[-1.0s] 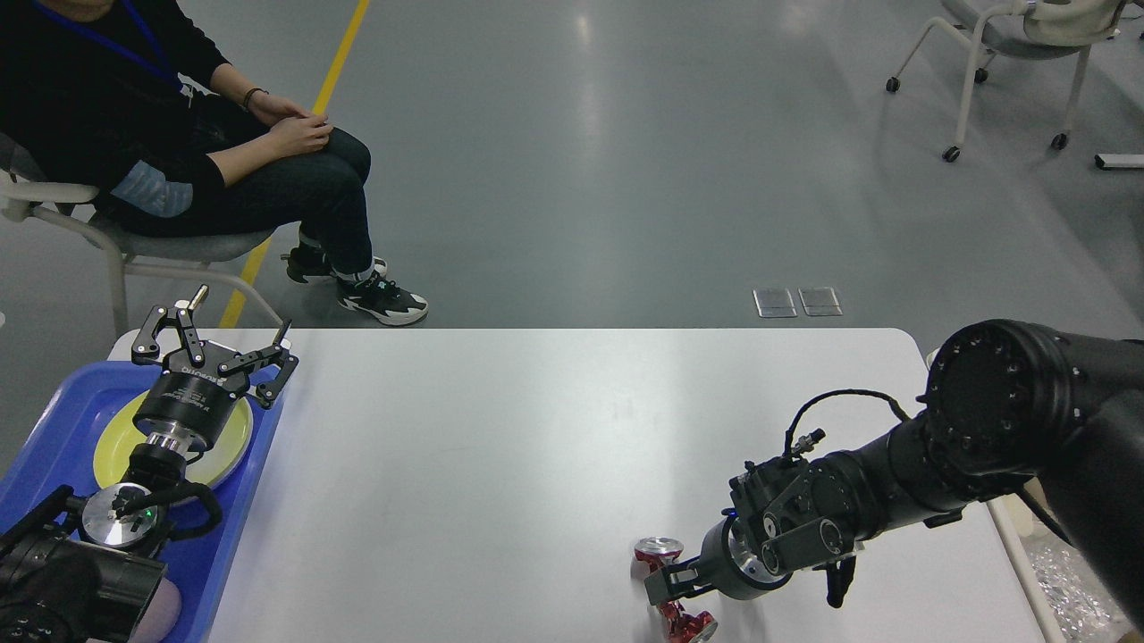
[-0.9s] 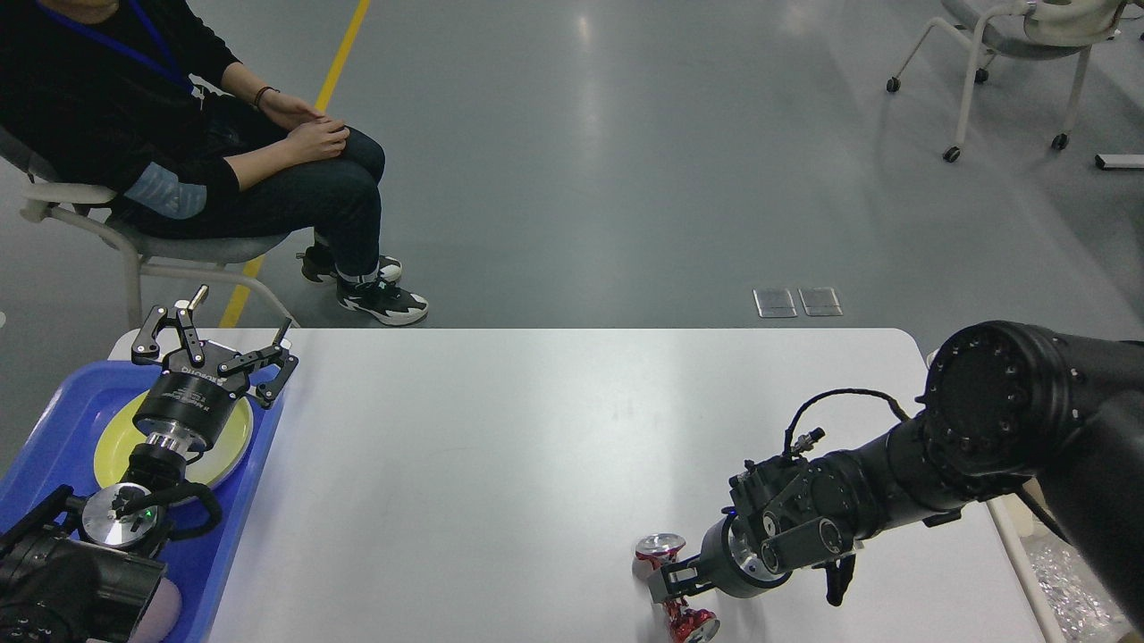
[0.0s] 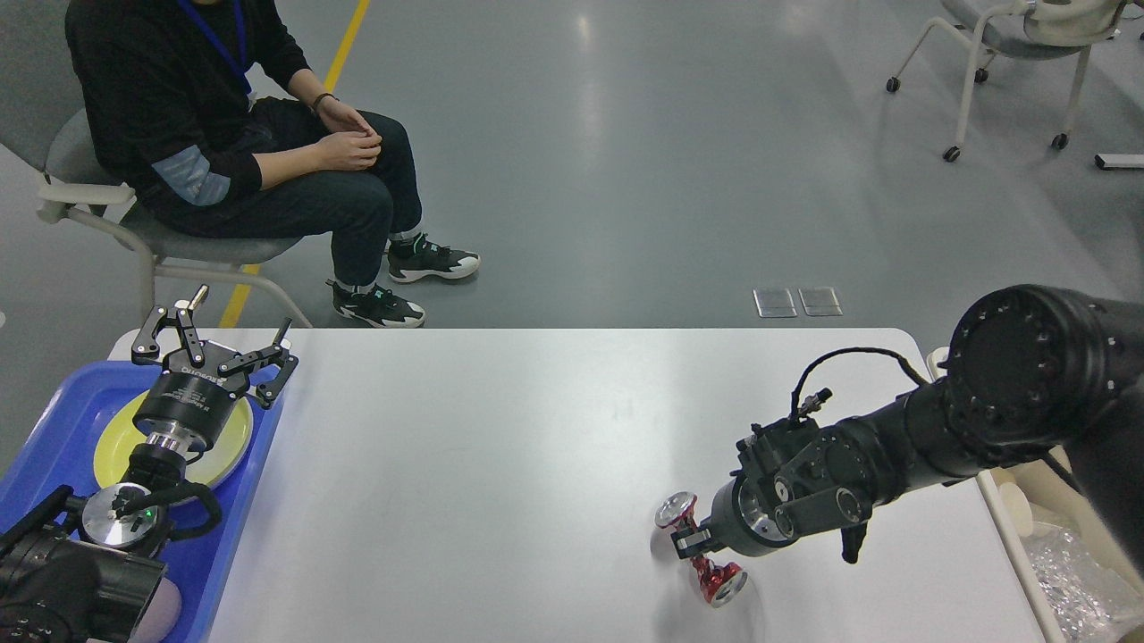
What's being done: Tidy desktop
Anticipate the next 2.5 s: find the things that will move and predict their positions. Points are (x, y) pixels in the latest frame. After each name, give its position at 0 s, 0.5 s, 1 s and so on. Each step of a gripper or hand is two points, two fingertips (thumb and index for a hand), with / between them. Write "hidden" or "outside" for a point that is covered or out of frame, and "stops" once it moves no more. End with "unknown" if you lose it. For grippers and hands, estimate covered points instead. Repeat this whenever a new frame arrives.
crushed red can: (701, 548) (813, 309) (889, 242) (1065, 350) (1029, 444) (1018, 471)
grey wheeled chair: (139, 193) (178, 175) (276, 170) (347, 178) (353, 182) (361, 182)
hand on the left: (370, 136)/(381, 145) (398, 130)/(407, 139) (430, 159)/(436, 168) (443, 182)/(448, 191) stops
hand on the right: (356, 130)/(372, 139) (384, 122)/(400, 132) (420, 141)/(429, 153) (434, 171)/(446, 183) (446, 173)/(453, 188) (449, 176)/(457, 194)
robot's right gripper: (697, 548)/(697, 548) (803, 311)/(803, 311) (882, 239)/(882, 239) (1054, 337)/(1072, 346) (1082, 384)/outside (1029, 231)/(1004, 298)

